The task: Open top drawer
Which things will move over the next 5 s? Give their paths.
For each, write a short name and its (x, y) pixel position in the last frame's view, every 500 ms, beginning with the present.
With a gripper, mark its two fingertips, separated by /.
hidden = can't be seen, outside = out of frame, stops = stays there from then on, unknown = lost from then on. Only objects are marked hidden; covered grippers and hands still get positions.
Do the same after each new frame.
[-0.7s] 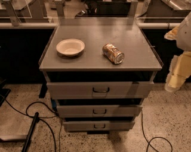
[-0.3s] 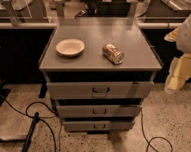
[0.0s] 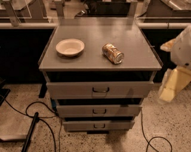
robot gripper with yellow fingers: (161, 48)/(161, 102) (153, 59)/(152, 112) (146, 67)/(142, 116) (140, 72)/(133, 116) (135, 73)/(128, 113) (133, 76)/(125, 113) (132, 79)/(123, 114) (131, 82)/(122, 114) (131, 81)/(122, 111) (129, 81)/(121, 109) (127, 81)/(118, 109)

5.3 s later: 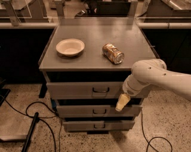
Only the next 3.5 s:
gray drawer with metal handle: (100, 85) (100, 89) (100, 93) (100, 96) (100, 99) (100, 100) (100, 102) (101, 106)
robot gripper with yellow fingers: (125, 82)/(118, 110) (127, 86)/(119, 113) (128, 91)/(121, 117) (131, 93)/(124, 126) (132, 98)/(125, 132) (132, 99)/(125, 133) (133, 102)/(125, 136) (137, 106)/(130, 141)

